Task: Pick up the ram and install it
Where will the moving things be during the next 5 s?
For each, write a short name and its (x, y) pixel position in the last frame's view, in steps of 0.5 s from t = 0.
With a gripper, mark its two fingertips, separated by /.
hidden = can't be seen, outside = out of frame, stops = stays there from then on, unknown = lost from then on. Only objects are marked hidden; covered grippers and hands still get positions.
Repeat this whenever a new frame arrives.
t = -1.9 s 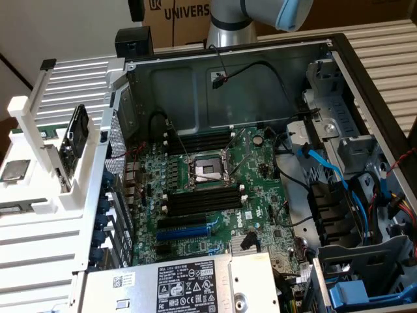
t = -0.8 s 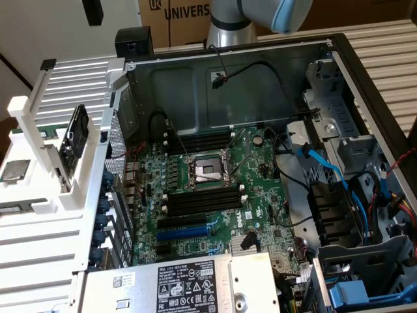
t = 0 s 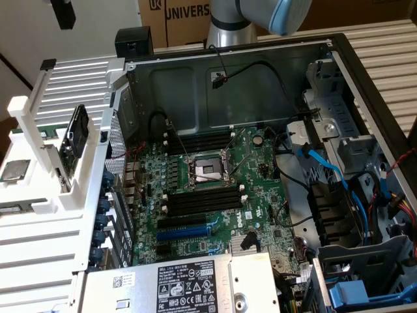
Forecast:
black robot gripper: (66, 29)/(70, 22) (40, 32)/(44, 25) outside outside outside outside outside outside outside outside outside

